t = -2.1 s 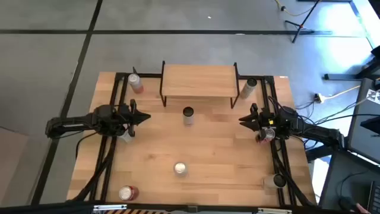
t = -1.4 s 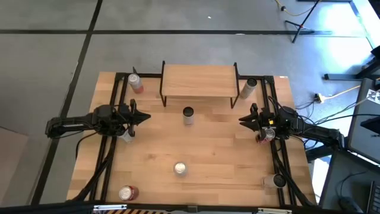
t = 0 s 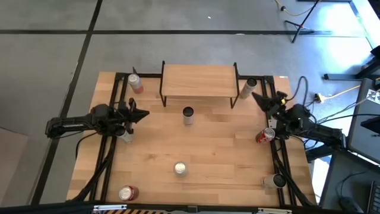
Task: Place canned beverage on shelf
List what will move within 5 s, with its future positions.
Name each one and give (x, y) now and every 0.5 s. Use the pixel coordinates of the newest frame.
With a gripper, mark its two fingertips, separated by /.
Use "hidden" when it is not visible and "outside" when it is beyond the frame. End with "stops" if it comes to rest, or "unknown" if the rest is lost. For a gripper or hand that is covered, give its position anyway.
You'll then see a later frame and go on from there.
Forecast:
tall beige can with black lid: (248, 89) (248, 89) (248, 89) (248, 89) (248, 89) (248, 89) (249, 89) (251, 90) (242, 107) (233, 124) (228, 135)
robot's left gripper: (149, 112)/(149, 112) (146, 105)/(146, 105) (146, 104)/(146, 104) (146, 104)/(146, 104) (146, 104)/(146, 104) (146, 104)/(146, 104) (146, 104)/(146, 104) (145, 102)/(145, 102) (146, 102)/(145, 106) (151, 104)/(150, 109) (161, 109)/(160, 113)
robot's right gripper: (251, 93)/(251, 93) (251, 83)/(252, 82) (255, 73)/(258, 73) (251, 77)/(259, 76) (251, 75)/(263, 74) (247, 81)/(259, 79) (247, 85)/(258, 83) (250, 88)/(257, 85) (246, 105)/(252, 101) (231, 126)/(233, 118) (229, 139)/(228, 131)

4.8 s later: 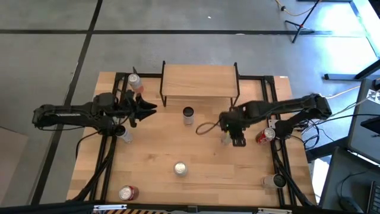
tall beige can with black lid: (228, 134) (227, 136) (226, 137) (224, 139) (224, 139) (224, 139) hidden (216, 154) stops
robot's right gripper: (231, 136)/(230, 127) (227, 141)/(225, 131) (228, 142)/(230, 126) (226, 136)/(237, 124) (220, 137)/(232, 129) (222, 136)/(229, 130) (215, 155)/(214, 146) (217, 160)/(214, 151) (222, 161)/(218, 144) (217, 149)/(226, 137) (211, 152)/(221, 141)

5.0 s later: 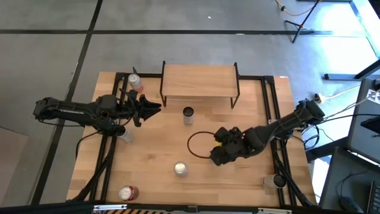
tall beige can with black lid: (215, 156) hidden hidden hidden hidden (213, 164) hidden hidden hidden hidden hidden
robot's right gripper: (211, 152)/(221, 141) (211, 157)/(220, 145) (219, 159)/(220, 149) (219, 167)/(213, 159) (218, 169)/(212, 156) (221, 166)/(225, 153) (206, 164)/(217, 157) (207, 163)/(218, 156) (210, 160)/(221, 153) (207, 162)/(218, 155) (209, 163)/(217, 157)

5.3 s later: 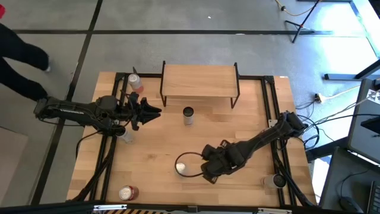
robot's left gripper: (162, 111)/(161, 115) (161, 121)/(158, 124) (160, 123)/(157, 127) (160, 123)/(157, 127) (159, 123)/(156, 127) (158, 127)/(154, 130) (158, 136)/(156, 141) stops
robot's right gripper: (209, 166)/(214, 157) (211, 159)/(209, 150) (207, 156)/(203, 147) (204, 158)/(200, 147) (202, 159)/(198, 145) (198, 159)/(199, 144) (198, 159)/(204, 145) (200, 151)/(207, 139) (201, 154)/(208, 141) (204, 155)/(206, 140) (204, 156)/(205, 143)

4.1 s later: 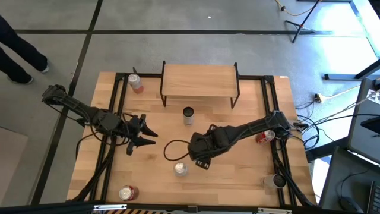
tall beige can with black lid: hidden hidden hidden (197, 139) (204, 110) (215, 86) (220, 77) (220, 77) (219, 76) (220, 74) (230, 67)
robot's left gripper: (158, 137)/(156, 143) (158, 136)/(157, 142) (158, 135)/(157, 141) (156, 133)/(154, 139) (153, 126)/(151, 132) (164, 108)/(165, 115) (191, 80)/(194, 88) (207, 78)/(209, 84) (211, 79)/(212, 85) (211, 80)/(212, 85) (192, 69)/(194, 75)
robot's right gripper: (202, 155)/(208, 142) (203, 154)/(206, 140) (204, 155)/(205, 144) (204, 143)/(207, 133) (205, 110)/(210, 103) (221, 85)/(225, 77) (226, 78)/(230, 69) (226, 79)/(229, 70) (221, 77)/(225, 67) (217, 72)/(221, 63) (228, 62)/(234, 55)

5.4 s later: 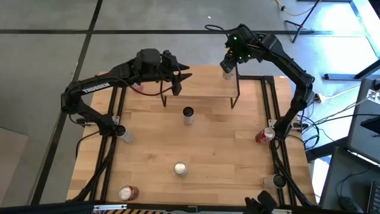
robot's left gripper: (190, 69)/(192, 74) (190, 69)/(192, 74) (190, 69)/(192, 74) (190, 69)/(192, 74) (178, 73)/(180, 79) (155, 69)/(156, 76) (139, 97)/(145, 106) (130, 117)/(140, 123) (124, 125)/(134, 132) (124, 125)/(131, 134) (120, 123)/(127, 132)
robot's right gripper: (226, 62)/(232, 56) (230, 62)/(237, 58) (228, 65)/(236, 60) (227, 65)/(236, 59) (231, 55)/(241, 49) (216, 80)/(222, 69) (206, 122)/(208, 109) (211, 128)/(213, 115) (211, 127)/(213, 113) (209, 126)/(211, 113) (208, 126)/(210, 113)

